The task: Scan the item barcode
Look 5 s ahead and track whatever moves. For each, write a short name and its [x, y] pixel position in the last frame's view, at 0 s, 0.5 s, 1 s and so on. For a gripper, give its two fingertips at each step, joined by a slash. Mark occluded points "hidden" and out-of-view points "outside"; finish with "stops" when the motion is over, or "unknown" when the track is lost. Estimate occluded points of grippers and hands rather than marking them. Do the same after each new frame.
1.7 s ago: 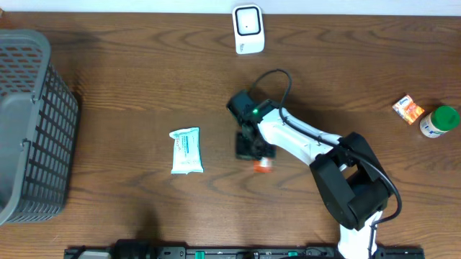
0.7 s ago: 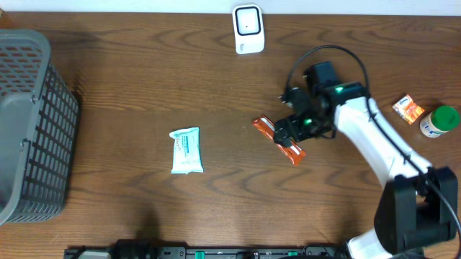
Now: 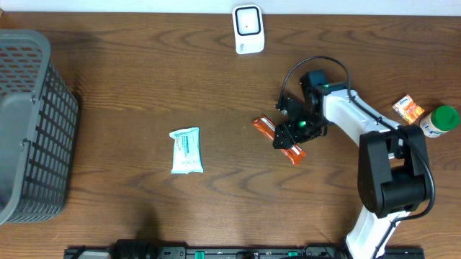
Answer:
red snack bar: [279, 140] [284, 136] [284, 133] [264, 127] [274, 86] [284, 46] [291, 14] [286, 9] [280, 5] [279, 6] [273, 10]
robot's right gripper: [275, 146]/[291, 140] [285, 149]/[287, 148] [284, 127]/[284, 127] [265, 144]/[265, 144] [268, 142]/[268, 142] [268, 51]/[268, 51] [289, 19]/[289, 19] [274, 8]/[274, 8] [281, 4]/[281, 4] [287, 0]/[287, 0] [273, 14]/[273, 14]

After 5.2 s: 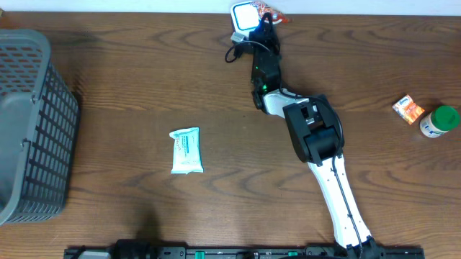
red snack bar: [268, 11] [261, 14] [255, 15] [276, 26] [338, 54] [400, 82] hidden [429, 89] stops
robot's right gripper: [267, 17]/[267, 17] [261, 23]/[261, 23] [253, 29]/[253, 29] outside [367, 20]/[367, 20] [430, 74]/[434, 74] [379, 51]/[415, 58] [213, 111]/[240, 94] [179, 155]/[199, 126] [178, 190]/[192, 159] [172, 179]/[186, 153]

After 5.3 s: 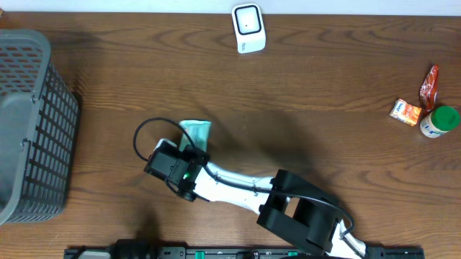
light teal wipes packet: [193, 142] [207, 148] [218, 153] [218, 153] [219, 151] [228, 142] [234, 138] [237, 141] [241, 145] [246, 146] [246, 146]
robot's right gripper: [192, 156]/[192, 156] [213, 134]/[213, 134] [250, 135]/[266, 129] [218, 180]/[241, 155] [216, 187]/[236, 161] [205, 178]/[220, 153] [237, 152]/[237, 152] [226, 136]/[226, 136] [245, 149]/[249, 148] [257, 130]/[273, 129] [241, 110]/[241, 110]

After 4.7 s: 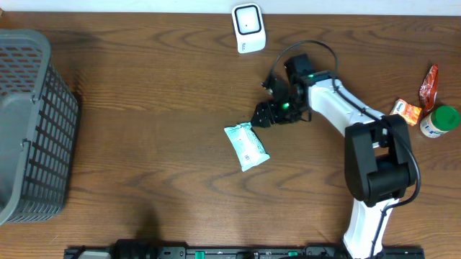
light teal wipes packet: [246, 146] [246, 146] [252, 148] [263, 156] [257, 171] [253, 178] [253, 178] [253, 178] [241, 177] [236, 151] [248, 159]
robot's right gripper: [252, 122]/[269, 120] [229, 118]/[229, 118] [227, 133]/[227, 133] [276, 132]/[276, 132] [263, 165]/[265, 165] [266, 137]/[293, 140] [295, 153]/[331, 156] [265, 179]/[289, 190] [250, 185]/[256, 190] [256, 164]/[256, 164] [257, 162]/[257, 162]

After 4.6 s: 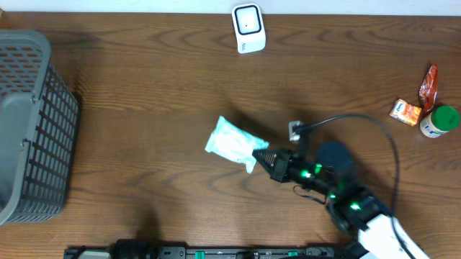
light teal wipes packet: [236, 144] [251, 162] [266, 180] [272, 188] [272, 188] [269, 167] [275, 133] [275, 133] [273, 135] [265, 142] [265, 142]
robot's right gripper: [254, 152]/[254, 152] [257, 163]/[257, 163] [259, 145]/[261, 145] [269, 184]/[269, 184] [276, 207]/[276, 207] [261, 184]/[261, 184] [265, 129]/[265, 129] [312, 116]/[312, 116] [291, 132]/[291, 132] [282, 134]/[306, 149] [274, 113]/[299, 114]

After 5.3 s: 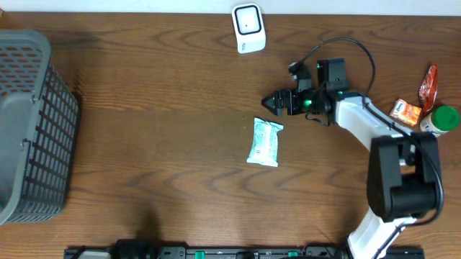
light teal wipes packet: [265, 142] [265, 142] [260, 148] [247, 139] [249, 123] [261, 57] [273, 11] hidden [244, 14] hidden hidden
robot's right gripper: [262, 103]/[284, 100] [259, 131]/[276, 123] [265, 139]/[266, 138] [252, 132]/[252, 132] [263, 113]/[263, 113] [275, 41]/[275, 41] [286, 2]/[286, 2] outside [241, 14]/[241, 14] [245, 16]/[245, 16] outside

